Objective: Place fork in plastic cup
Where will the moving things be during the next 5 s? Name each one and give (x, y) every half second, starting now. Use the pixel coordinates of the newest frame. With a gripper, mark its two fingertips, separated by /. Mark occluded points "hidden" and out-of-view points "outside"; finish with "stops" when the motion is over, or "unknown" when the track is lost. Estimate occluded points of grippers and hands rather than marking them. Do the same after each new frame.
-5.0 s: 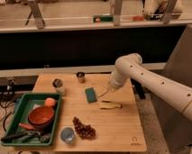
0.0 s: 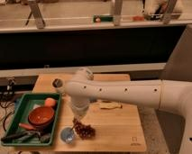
metal fork: (74, 126) (73, 126) (71, 126) (70, 127) (68, 128) stops
robot's right gripper: (78, 119)/(77, 118) (76, 120)/(75, 119) (73, 121)/(72, 120) (73, 121)/(72, 120) (72, 123)/(69, 120) (71, 124)/(69, 121) (69, 123)/(68, 122) (68, 124)/(67, 124) (69, 124)/(68, 124) (70, 124)/(69, 124) (71, 127)/(64, 126)

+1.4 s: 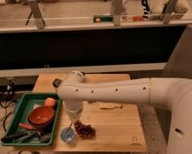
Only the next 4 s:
metal fork: (70, 126) (68, 127) (67, 128) (66, 128) (67, 128) (67, 127) (67, 128) (67, 128) (68, 129)
robot's right gripper: (73, 121)/(72, 120) (72, 123)/(70, 120) (72, 124)/(69, 121) (70, 123)/(69, 122) (68, 124)/(67, 123) (69, 125)/(68, 124) (70, 124)/(68, 124) (71, 126)/(66, 126) (76, 128)/(58, 125)

